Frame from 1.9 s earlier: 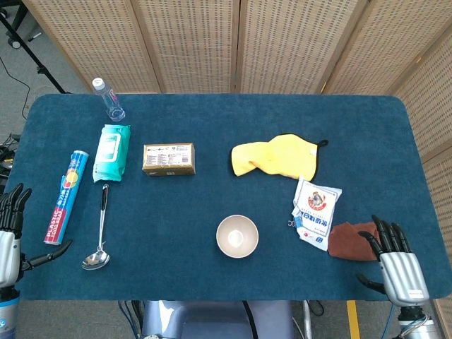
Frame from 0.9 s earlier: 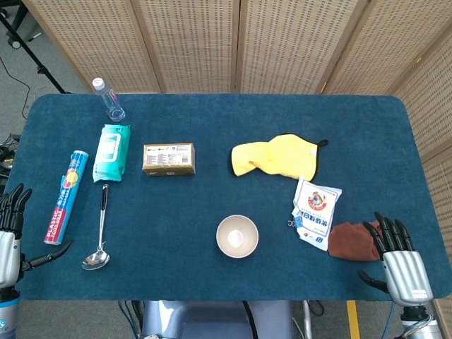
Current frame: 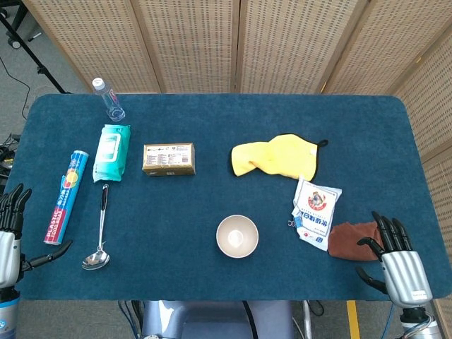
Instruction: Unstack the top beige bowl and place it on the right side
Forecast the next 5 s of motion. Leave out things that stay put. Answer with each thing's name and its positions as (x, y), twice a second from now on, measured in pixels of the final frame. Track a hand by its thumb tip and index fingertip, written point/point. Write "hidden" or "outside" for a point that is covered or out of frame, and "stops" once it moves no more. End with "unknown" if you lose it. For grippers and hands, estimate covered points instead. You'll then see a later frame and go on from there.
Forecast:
left robot hand: (71, 241)/(31, 190) (71, 241)/(30, 190) (68, 240)/(26, 189) (60, 237)/(14, 187) (48, 238)/(3, 188) (27, 238)/(0, 189) (11, 235)/(0, 189) (1, 233)/(0, 188) outside outside outside
right robot hand: (356, 268)/(358, 243) (351, 267)/(351, 249) (335, 264)/(333, 251) (316, 261)/(313, 250) (307, 260)/(303, 250) (300, 260)/(296, 252) (287, 259)/(284, 251) (272, 257)/(268, 248) (261, 255)/(256, 246) (257, 252)/(254, 244) (255, 253)/(252, 245)

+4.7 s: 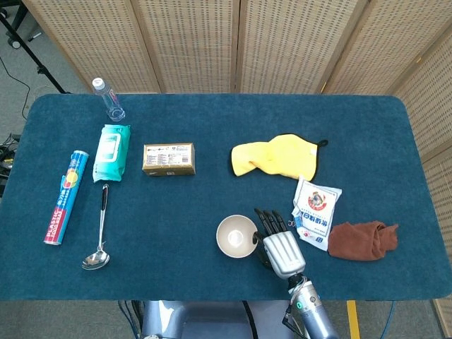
right robot hand: (257, 251)/(254, 244) (254, 254)/(250, 246) (253, 255)/(250, 248) (252, 256)/(249, 249) (252, 256)/(249, 249) (251, 257)/(248, 250) (251, 256)/(248, 251) (252, 256)/(249, 251) (253, 255)/(249, 251) (254, 253)/(251, 248) (256, 247)/(254, 242)

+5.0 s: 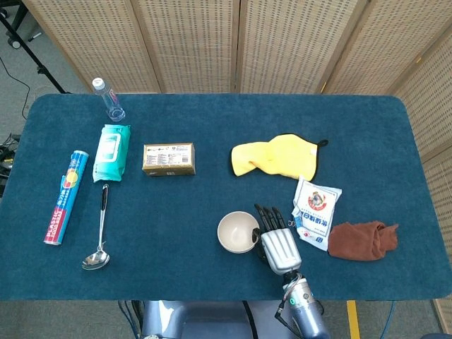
beige bowl: (239, 232) (244, 227) (247, 222) (249, 215) (257, 203) (280, 196) (295, 198) (306, 197) (326, 191) (333, 197) (358, 194)
left robot hand: outside outside outside outside outside (4, 244)/(0, 191) (11, 244)/(0, 190) (12, 245)/(0, 190) (15, 246)/(0, 190) (23, 247)/(0, 189) (27, 249)/(0, 189)
right robot hand: (256, 247)/(254, 242) (259, 244)/(256, 239) (261, 240)/(258, 235) (261, 235)/(258, 230) (268, 224)/(266, 219) (290, 218)/(287, 213) (304, 219)/(302, 214) (314, 218)/(312, 212) (332, 213)/(331, 207) (341, 219)/(340, 214) (364, 216)/(363, 211)

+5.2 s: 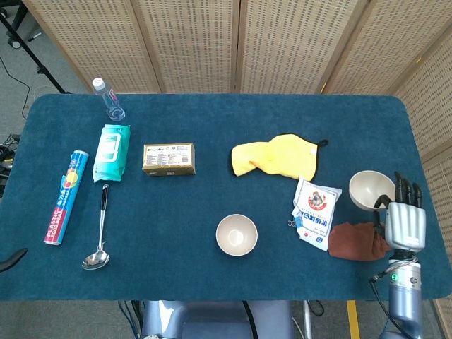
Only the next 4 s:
beige bowl: (372, 191) (386, 190) (380, 182) (399, 181) (400, 193) (397, 198) stops
left robot hand: (27, 249)/(0, 189) (38, 249)/(0, 188) (41, 250)/(0, 187) (45, 251)/(4, 187) (48, 252)/(10, 186) (47, 253)/(8, 186) (46, 254)/(7, 186) (47, 254)/(8, 188) (51, 256)/(10, 198)
right robot hand: (377, 212)/(376, 207) (389, 211)/(390, 205) (382, 200)/(383, 194) (399, 199)/(401, 192) (399, 209)/(403, 202) (395, 214)/(399, 206) (393, 216)/(398, 206) (377, 213)/(383, 185) (350, 251)/(351, 222)

